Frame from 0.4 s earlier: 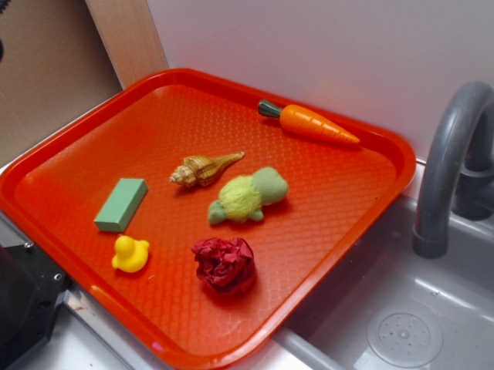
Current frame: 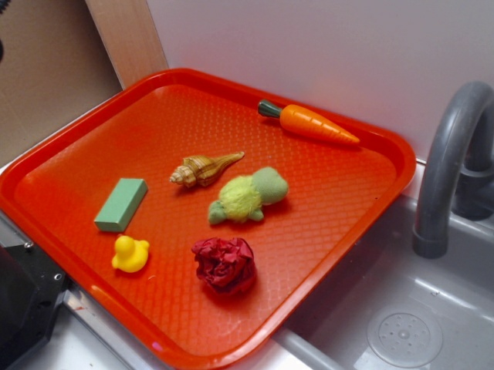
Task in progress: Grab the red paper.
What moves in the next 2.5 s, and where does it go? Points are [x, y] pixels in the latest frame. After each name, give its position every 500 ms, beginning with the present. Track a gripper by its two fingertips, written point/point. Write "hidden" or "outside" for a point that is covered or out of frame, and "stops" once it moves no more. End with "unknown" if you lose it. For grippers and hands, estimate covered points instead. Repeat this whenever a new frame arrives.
robot's right gripper: outside [56, 73]/[88, 90] [136, 125]/[182, 148] [177, 197]/[225, 227] [203, 249]/[252, 285] [206, 264]/[241, 296]

